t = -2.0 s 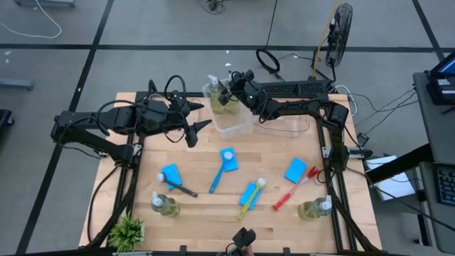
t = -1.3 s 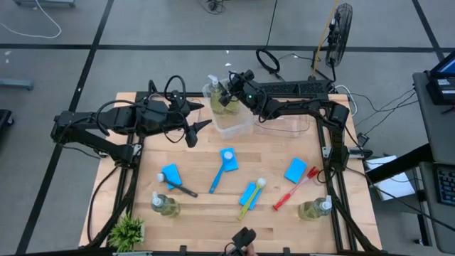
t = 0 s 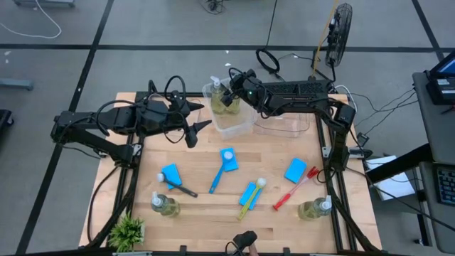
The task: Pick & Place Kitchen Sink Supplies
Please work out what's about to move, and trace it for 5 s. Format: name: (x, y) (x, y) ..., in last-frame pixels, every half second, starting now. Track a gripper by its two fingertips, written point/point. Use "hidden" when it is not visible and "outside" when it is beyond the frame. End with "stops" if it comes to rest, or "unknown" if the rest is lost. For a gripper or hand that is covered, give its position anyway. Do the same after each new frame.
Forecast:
robot's right gripper: (223, 87)/(232, 78) (222, 88)/(231, 78) (223, 89)/(232, 80) (227, 85)/(237, 77) (226, 87)/(236, 78) (225, 89)/(235, 78) (228, 87)/(239, 77) (229, 88)/(240, 78) (230, 85)/(241, 74) (233, 82)/(245, 71) (237, 98)/(247, 87)

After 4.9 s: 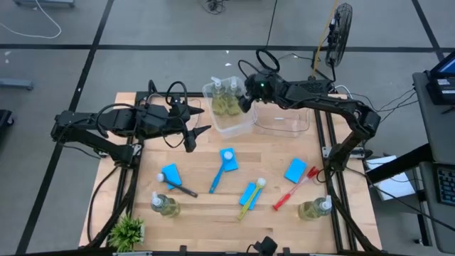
robot's right gripper: (236, 96)/(246, 85) (235, 104)/(243, 96) (231, 103)/(237, 97) (235, 98)/(239, 94) (234, 105)/(238, 101) (234, 110)/(238, 106) (230, 113)/(234, 110) (229, 111)/(233, 107) (228, 103)/(232, 100) (231, 106)/(233, 103) (233, 103)/(235, 99)

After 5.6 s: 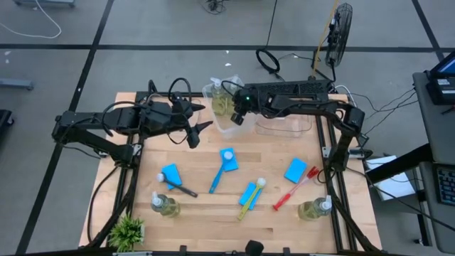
robot's left gripper: (207, 107)/(213, 121) (207, 107)/(213, 121) (207, 108)/(213, 122) (208, 114)/(213, 129) (208, 129)/(212, 145) (208, 130)/(212, 145) (207, 128)/(212, 143) (206, 130)/(211, 145) (205, 138)/(209, 153) stops
robot's right gripper: (234, 104)/(236, 100) (233, 102)/(235, 98) (231, 103)/(233, 99) (237, 106)/(239, 101) (275, 143)/(275, 137) (324, 170)/(323, 165) (345, 180)/(345, 176) (335, 177)/(334, 173) (343, 186)/(342, 183) (340, 185)/(338, 181) (337, 184)/(333, 180)

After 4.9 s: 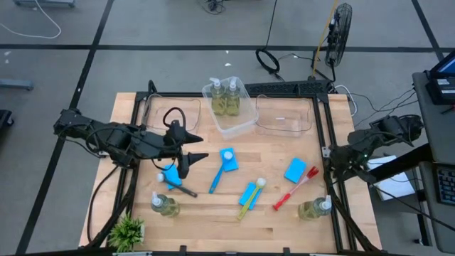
robot's right gripper: (339, 183)/(335, 179) (331, 189)/(327, 185) (334, 194)/(326, 188) (335, 196)/(322, 187) (334, 200)/(321, 192) (331, 204)/(317, 197) (331, 210)/(316, 203) (327, 212)/(317, 206) (324, 212)/(318, 208) (323, 211)/(317, 208) (319, 210)/(314, 206)

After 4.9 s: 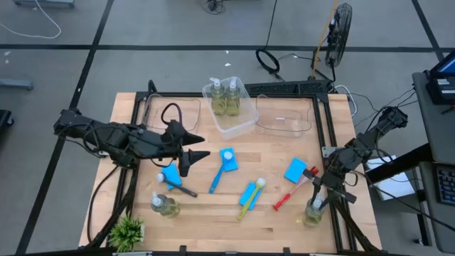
pump soap bottle: (314, 211) (308, 203) (289, 182) (269, 160) (261, 151) (260, 151) (256, 149) (254, 148) (234, 118) (232, 92) (240, 93)
robot's left gripper: (207, 139)/(211, 152) (209, 136)/(212, 151) (210, 134)/(213, 150) (236, 137)/(241, 152) (252, 138)/(258, 153) (257, 138)/(263, 157) (262, 140)/(267, 156) (263, 144)/(265, 152) (231, 108)/(239, 115) (233, 82)/(241, 87) (244, 85)/(251, 90)
robot's right gripper: (320, 210)/(314, 206) (315, 198)/(310, 194) (290, 165)/(289, 159) (270, 151)/(270, 145) (268, 143)/(269, 137) (267, 143)/(267, 137) (258, 146)/(258, 140) (257, 144)/(257, 137) (263, 143)/(264, 135) stops

